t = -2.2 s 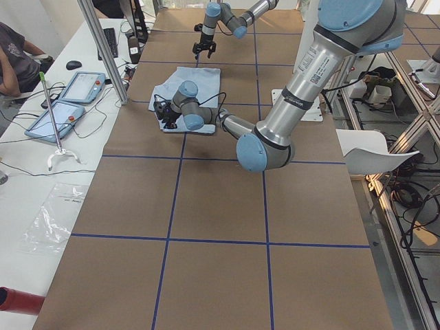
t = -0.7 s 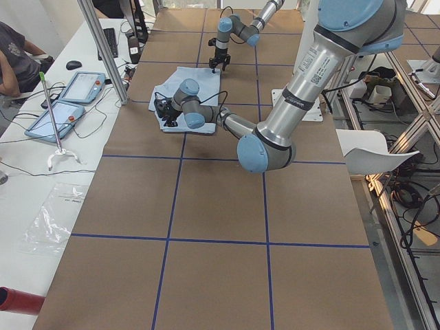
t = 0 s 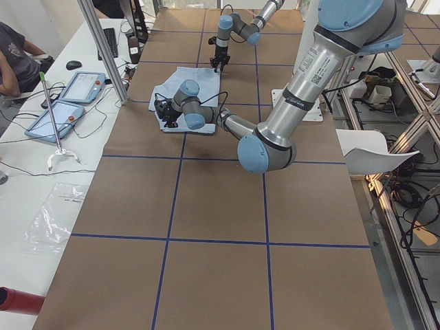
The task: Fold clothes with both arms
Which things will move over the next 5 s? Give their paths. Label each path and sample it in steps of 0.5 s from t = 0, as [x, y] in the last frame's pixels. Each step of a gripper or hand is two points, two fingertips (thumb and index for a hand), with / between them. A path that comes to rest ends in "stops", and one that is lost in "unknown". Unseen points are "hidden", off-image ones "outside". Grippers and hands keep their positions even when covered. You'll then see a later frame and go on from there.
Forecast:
light blue shirt: [188, 99] [196, 95] [204, 91] [213, 88] [223, 87] [224, 87] [224, 87] [224, 87] [223, 87] [222, 88] [216, 91]
robot's left gripper: [166, 127]/[164, 122] [166, 128]/[164, 122] [166, 126]/[164, 121] [175, 118]/[173, 113] [203, 106]/[200, 100] [220, 109]/[217, 102] [225, 116]/[222, 109] [225, 119]/[221, 113] [223, 120]/[220, 116] [206, 117]/[206, 117] [168, 111]/[168, 111]
robot's right gripper: [215, 72]/[221, 71] [218, 71]/[218, 71] [225, 63]/[225, 63] [256, 60]/[256, 60] [277, 63]/[280, 60] [242, 56]/[253, 51] [212, 49]/[222, 47] [205, 46]/[215, 44] stops

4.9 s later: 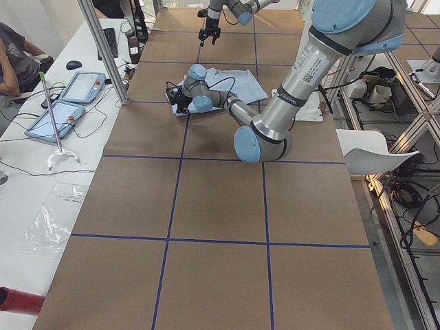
light blue shirt: [219, 90] [204, 93] [202, 95] stops
robot's left gripper: [172, 112]/[172, 112] [156, 109]/[156, 109] [152, 114]/[152, 114] [152, 109]/[151, 103] [161, 107]/[160, 100] [163, 104]/[162, 97] [163, 104]/[162, 97] [163, 106]/[162, 98] [165, 107]/[164, 100] [191, 109]/[189, 101] [225, 108]/[221, 101]
robot's right gripper: [202, 47]/[212, 45] [202, 49]/[212, 48] [203, 57]/[212, 55] [214, 68]/[223, 65] [229, 81]/[239, 78] [238, 87]/[249, 85] [239, 88]/[249, 87] [241, 89]/[246, 88] [242, 86]/[242, 86] [245, 85]/[245, 85] [248, 85]/[248, 85]

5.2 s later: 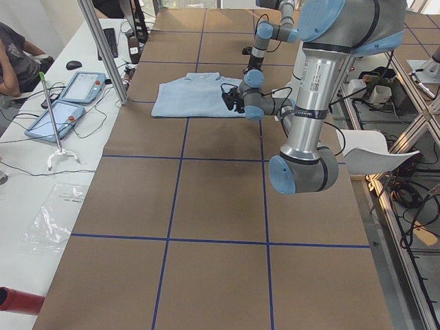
robot's left gripper: [235, 110]/[231, 104] [250, 115]/[247, 108] [252, 115]/[248, 109] [251, 117]/[248, 111] [251, 116]/[248, 111] [250, 107]/[250, 107] [255, 90]/[255, 90] [243, 77]/[243, 77] [215, 83]/[215, 83] [189, 94]/[189, 94] [175, 105]/[175, 105]
robot's right gripper: [248, 85]/[249, 85] [249, 84]/[249, 84] [249, 84]/[249, 84] [249, 84]/[249, 84] [249, 84]/[249, 84] [249, 83]/[249, 83] [257, 72]/[257, 72] [243, 60]/[243, 60] [214, 64]/[215, 64] [192, 75]/[192, 75] [181, 82]/[182, 82]

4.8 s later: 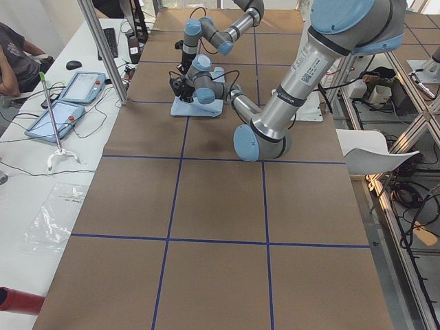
robot's left gripper: [180, 101]/[180, 101] [170, 112]/[168, 107] [169, 116]/[164, 102] [170, 124]/[170, 108] [171, 146]/[177, 130] [173, 192]/[185, 175] [188, 228]/[201, 208] [197, 231]/[209, 209] [192, 233]/[203, 212] [197, 229]/[207, 206] [197, 227]/[207, 204]
robot's right gripper: [185, 80]/[186, 80] [176, 83]/[180, 82] [168, 74]/[178, 70] [173, 58]/[181, 53] [183, 35]/[188, 30] [204, 21]/[205, 15] [216, 14]/[216, 8] [222, 12]/[221, 6] stops

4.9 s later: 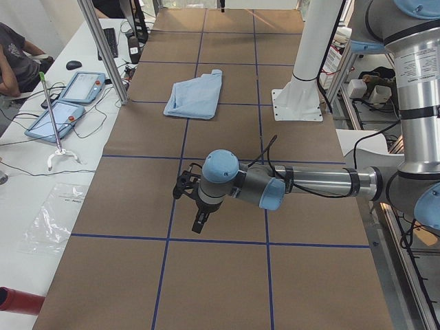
robot's left gripper: [197, 227]/[208, 205] [195, 224]/[205, 202] [193, 220]/[204, 199] [193, 220]/[204, 198] [194, 221]/[205, 199] [194, 220]/[205, 199] [193, 219]/[205, 198] [193, 217]/[205, 196] stops

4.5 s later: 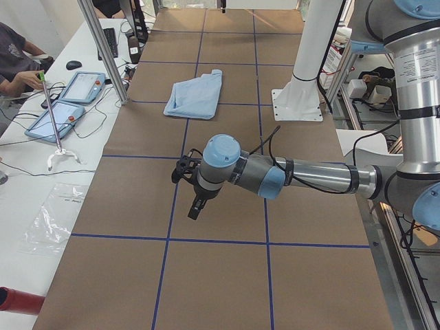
reacher tool with green handle: [54, 122] [54, 122] [54, 122] [54, 122] [54, 122] [53, 121] [52, 119] [49, 114] [35, 90] [22, 65] [11, 43]
hand on the left: [41, 72]/[42, 81] [41, 72]/[42, 81] [41, 72]/[42, 81] [41, 72]/[42, 81] [41, 72]/[42, 81] [39, 70]/[41, 79] [36, 67]/[41, 77] [33, 64]/[40, 74] [32, 60]/[39, 68] [31, 56]/[38, 62] [30, 52]/[37, 56]

